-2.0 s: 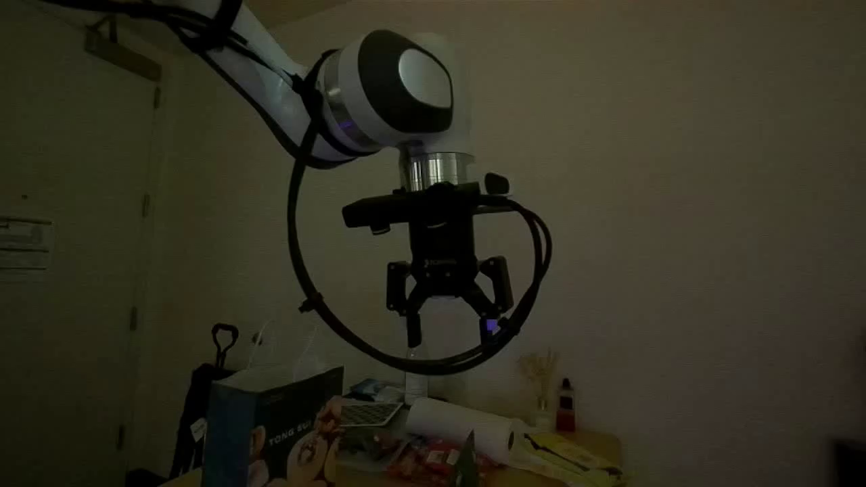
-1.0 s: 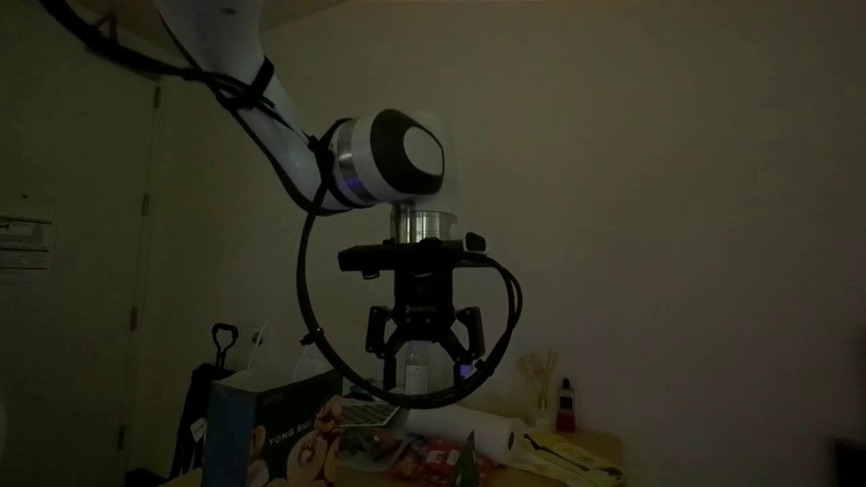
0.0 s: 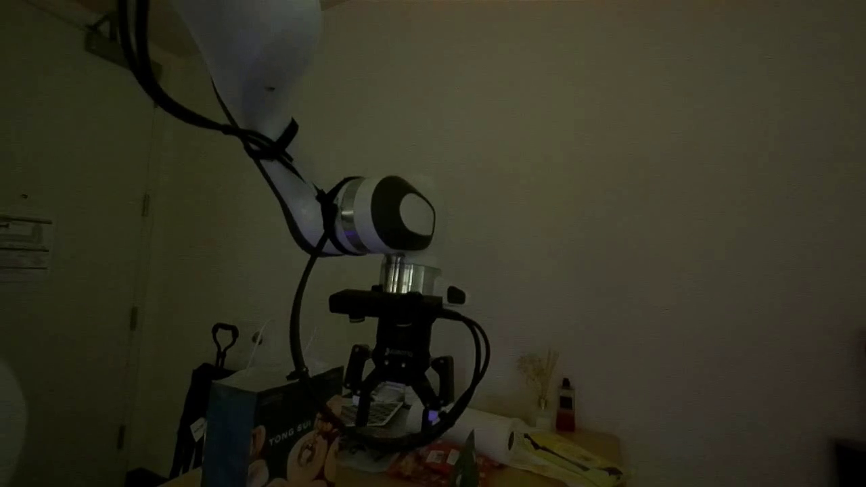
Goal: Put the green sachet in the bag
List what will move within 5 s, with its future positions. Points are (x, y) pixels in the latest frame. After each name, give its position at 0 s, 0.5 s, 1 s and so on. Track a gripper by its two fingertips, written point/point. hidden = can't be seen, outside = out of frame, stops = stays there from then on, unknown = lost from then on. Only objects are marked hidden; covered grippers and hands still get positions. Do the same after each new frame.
gripper: (423, 439)/(365, 427) (416, 456)/(358, 444) (438, 434)/(383, 428) (473, 439)/(419, 434) (473, 440)/(418, 435) (483, 449)/(430, 444) (483, 464)/(429, 456) (466, 481)/(430, 471) (452, 485)/(443, 482) (450, 485)/(444, 483) outside/(431, 476)

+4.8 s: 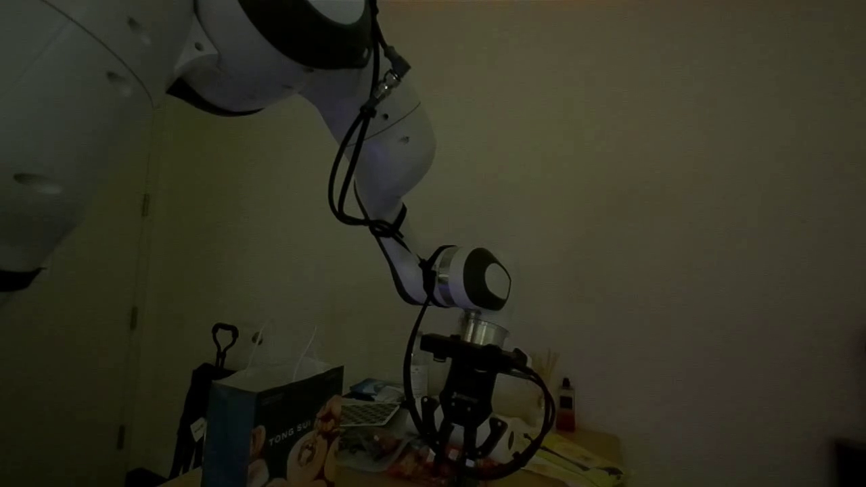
green sachet: (467, 478) (467, 478) (467, 478) (463, 482) (461, 482) (447, 467) (432, 453) (417, 425) (403, 369) (396, 357) (369, 345)
gripper: outside/(436, 478) outside/(424, 482) outside outside outside (429, 432)/(427, 432) (424, 431)/(423, 431) (409, 397)/(408, 397) (392, 337)/(390, 337) (390, 339)/(389, 339) (368, 328)/(367, 328)

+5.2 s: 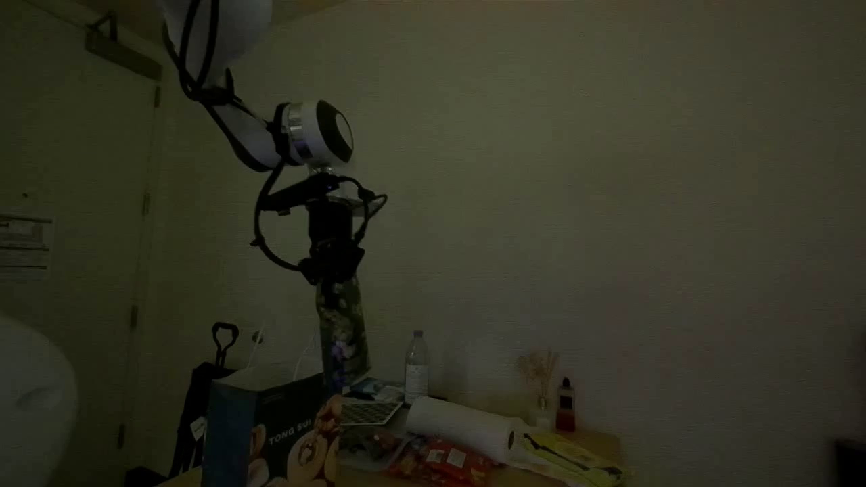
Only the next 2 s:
green sachet: (342, 331) (278, 279) (272, 269) (278, 296) (283, 319)
gripper: (331, 309)/(330, 309) (267, 256)/(266, 257) (263, 248)/(262, 249) (283, 283)/(282, 284) (277, 298)/(275, 299)

